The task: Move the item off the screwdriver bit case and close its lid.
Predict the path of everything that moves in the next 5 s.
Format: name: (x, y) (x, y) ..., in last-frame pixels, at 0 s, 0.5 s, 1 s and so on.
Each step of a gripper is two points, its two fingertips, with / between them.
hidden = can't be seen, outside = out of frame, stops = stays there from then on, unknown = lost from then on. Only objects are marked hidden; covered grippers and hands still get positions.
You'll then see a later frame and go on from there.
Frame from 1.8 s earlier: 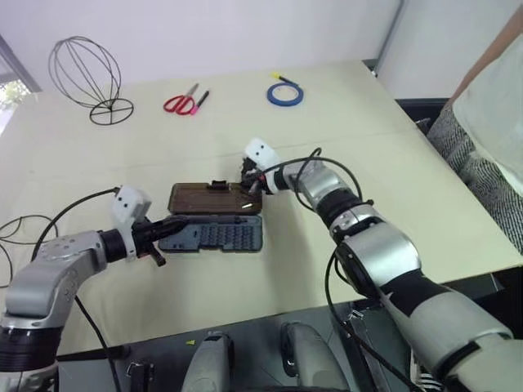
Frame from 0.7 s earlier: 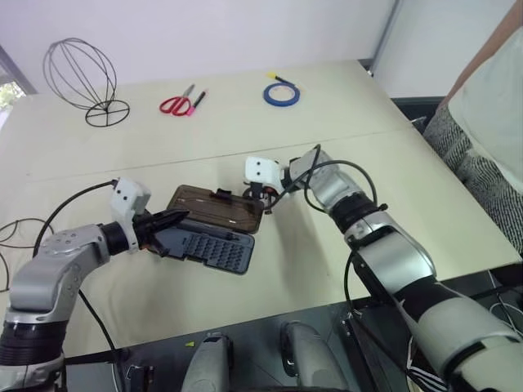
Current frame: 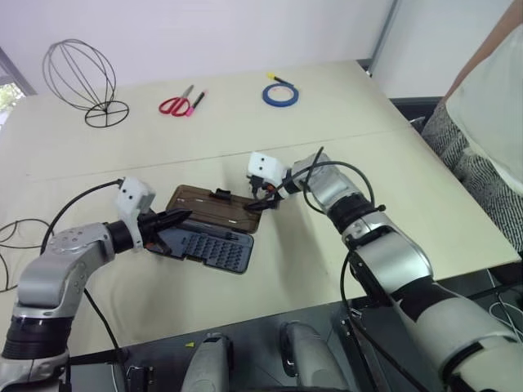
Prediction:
screwdriver bit case with translucent brown lid: (208, 228) (210, 229) (211, 234) (210, 237) (208, 231) (207, 227) (207, 229) (208, 230) (213, 233) (215, 239) (217, 247)
left gripper: (193, 211)/(190, 214) (190, 207)/(187, 212) (185, 197)/(182, 201) (156, 159)/(154, 164) (136, 159)/(135, 164) (156, 190)/(155, 195) (172, 208)/(170, 213) (175, 210)/(173, 214) (183, 209)/(181, 214) (181, 217)/(179, 222) (185, 231)/(184, 235)
right gripper: (244, 207)/(250, 189) (244, 201)/(247, 196) (243, 200)/(244, 197) (235, 195)/(235, 192) (229, 187)/(229, 183) (228, 186)/(227, 182) (227, 188)/(226, 185) (238, 200)/(236, 169) (275, 188)/(287, 152) (290, 184)/(307, 152) (291, 182)/(308, 151)

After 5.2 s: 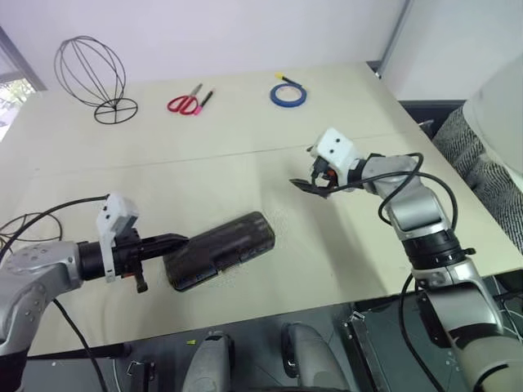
left gripper: (189, 238)/(187, 242) (190, 190)/(189, 194) (213, 198)/(212, 202) (221, 209)/(221, 212) (226, 216)/(225, 218) (226, 214)/(225, 217) (224, 212)/(224, 215) (222, 215)/(221, 217) (223, 220)/(222, 224) stops
right gripper: (289, 180)/(306, 150) (284, 180)/(298, 156) (234, 234)/(235, 230) (232, 283)/(227, 277) (235, 280)/(230, 274) (228, 274)/(225, 269) (232, 273)/(228, 269) (229, 270)/(226, 265) (218, 266)/(216, 262) stops

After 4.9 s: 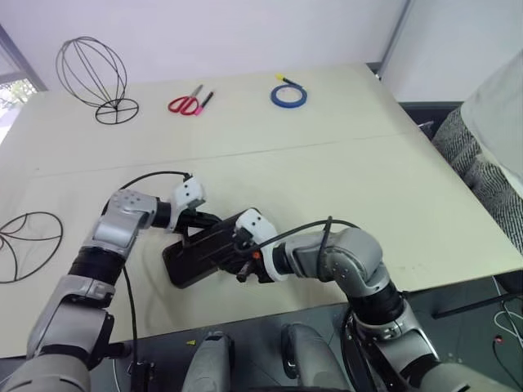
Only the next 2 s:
screwdriver bit case with translucent brown lid: (215, 247) (213, 247) (219, 241) (223, 236) (221, 235)
left gripper: (222, 220)/(221, 223) (219, 220)/(217, 224) (230, 214)/(228, 217) (242, 206)/(240, 209) (238, 198)/(237, 200)
right gripper: (215, 264)/(213, 260) (216, 265)/(215, 261) (218, 260)/(218, 256) (220, 253)/(219, 249) (244, 238)/(243, 234)

